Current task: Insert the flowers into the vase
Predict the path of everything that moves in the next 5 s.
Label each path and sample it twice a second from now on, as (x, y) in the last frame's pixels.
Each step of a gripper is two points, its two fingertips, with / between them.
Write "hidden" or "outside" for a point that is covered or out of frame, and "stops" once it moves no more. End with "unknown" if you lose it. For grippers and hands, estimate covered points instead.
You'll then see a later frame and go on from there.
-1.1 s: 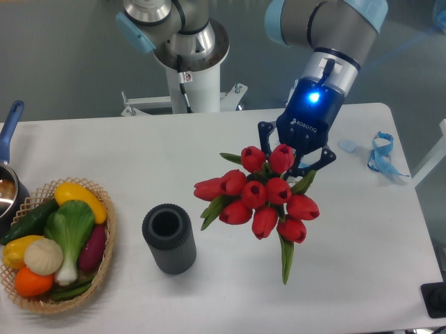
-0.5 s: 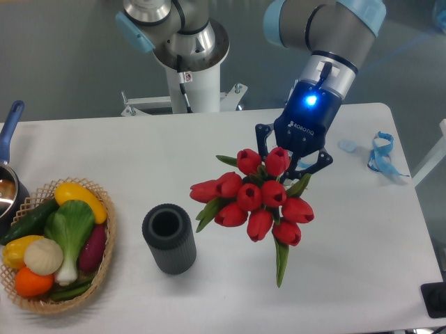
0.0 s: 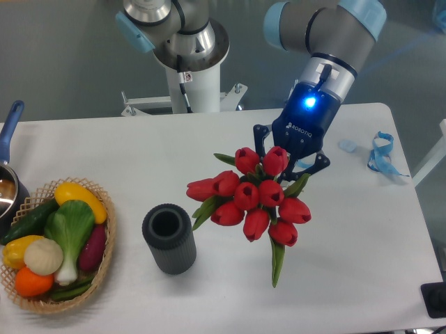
red tulip bouquet: (254, 197) (235, 182) (199, 163) (158, 150) (139, 152) (139, 168) (140, 193) (142, 208) (148, 225) stops
gripper: (269, 196)/(264, 193) (257, 196)/(251, 192) (205, 185)/(200, 180) (161, 182)/(157, 177) (151, 186)/(147, 181) (152, 198)/(148, 193) (157, 216)/(152, 210) (157, 229)/(153, 222) (170, 235)/(154, 211) (189, 231)/(163, 197) (259, 197)/(224, 173)

